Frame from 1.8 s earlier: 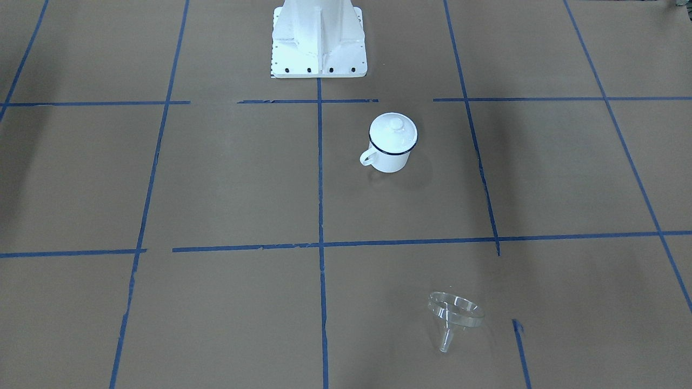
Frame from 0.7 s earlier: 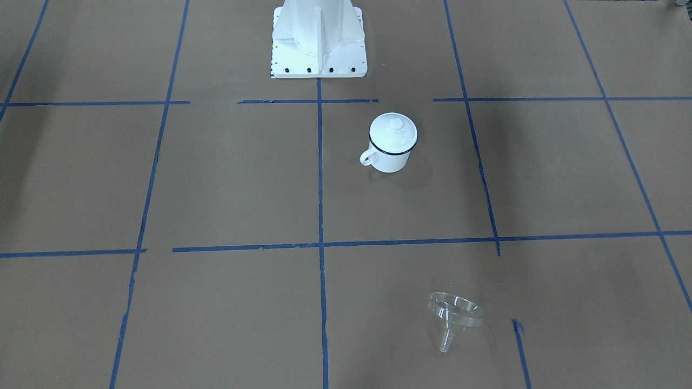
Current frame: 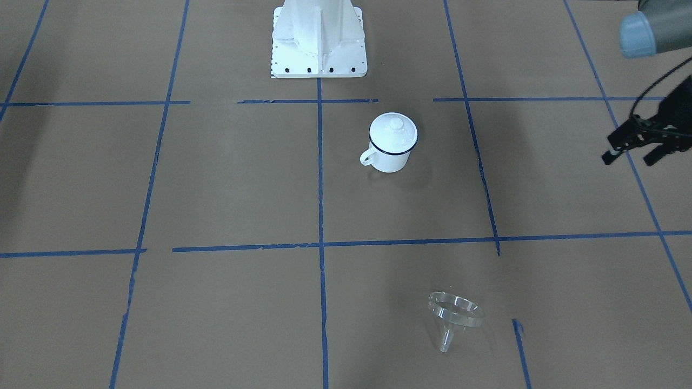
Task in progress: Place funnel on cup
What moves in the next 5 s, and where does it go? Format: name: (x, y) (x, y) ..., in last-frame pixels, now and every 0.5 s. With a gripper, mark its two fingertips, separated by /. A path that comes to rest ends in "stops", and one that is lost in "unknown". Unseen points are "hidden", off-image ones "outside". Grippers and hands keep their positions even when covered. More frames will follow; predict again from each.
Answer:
white round lid: (394, 132) (394, 132) (394, 132) (394, 132) (394, 132) (394, 132) (394, 132) (394, 132) (394, 132) (415, 125) (432, 128)
robot's left gripper: (647, 163)/(608, 162) (534, 146)/(496, 147) (461, 132)/(421, 137) (421, 122)/(384, 125) (416, 124)/(383, 128) (411, 125)/(381, 128) (409, 124)/(381, 127) (402, 126)/(387, 127) (403, 121)/(389, 122) (424, 110)/(408, 112) (449, 114)/(434, 116)

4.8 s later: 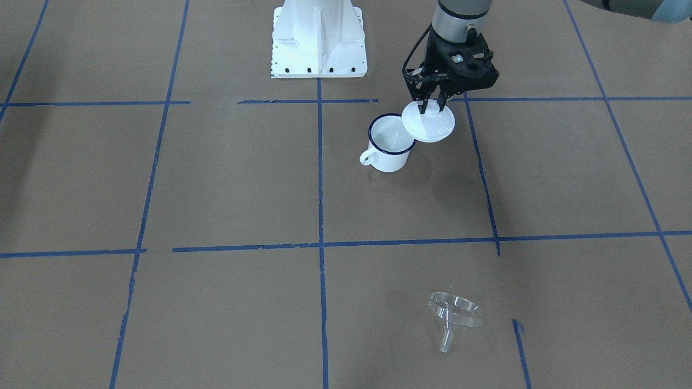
white round lid: (428, 121) (437, 136) (446, 150) (454, 163) (456, 166) stops
robot's left gripper: (438, 111)/(423, 113) (456, 124)/(441, 125) (463, 145)/(449, 147) (463, 160)/(450, 162) (469, 161)/(456, 163) (473, 160)/(451, 163) (494, 168)/(460, 173) (522, 186)/(491, 198) (513, 219)/(500, 238) (492, 245)/(489, 267) (475, 261)/(478, 285)

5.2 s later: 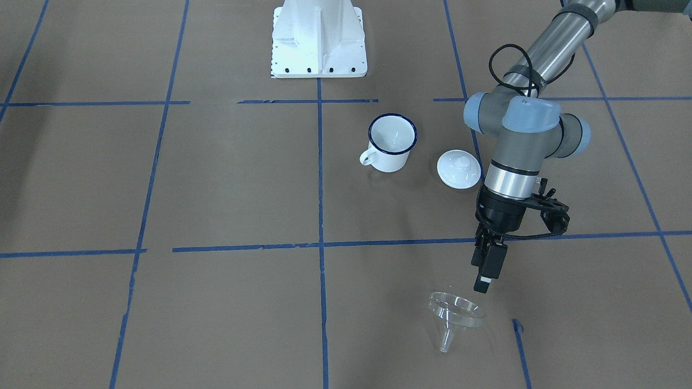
clear funnel: (454, 316) (454, 316) (454, 316) (454, 316) (455, 316) (457, 317) (442, 295) (430, 217) (418, 172) (406, 141) (396, 116)
robot's left gripper: (477, 267)/(480, 290) (473, 281)/(475, 305) (468, 299)/(470, 322) (470, 308)/(471, 326) (471, 315)/(471, 326) (466, 323)/(466, 324) (448, 306)/(448, 307) (427, 227)/(426, 228) (401, 157)/(400, 158) (386, 125)/(385, 126) (382, 126)/(381, 127)

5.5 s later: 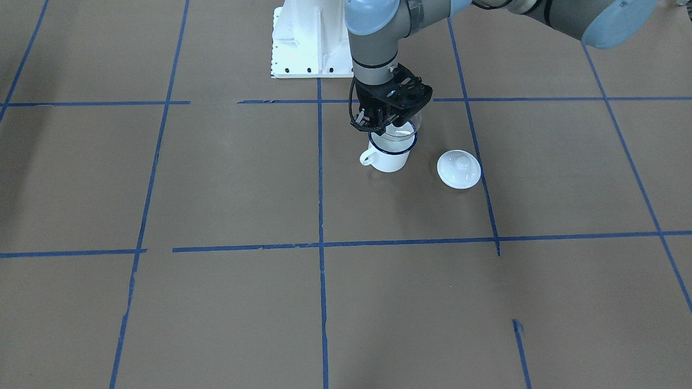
robot's left gripper: (381, 134)/(380, 135) (379, 136)/(378, 137) (378, 139)/(377, 140) (380, 139)/(377, 142) (389, 129)/(367, 146) (411, 129)/(383, 141) (512, 163)/(476, 169) (664, 189)/(622, 191) outside outside outside

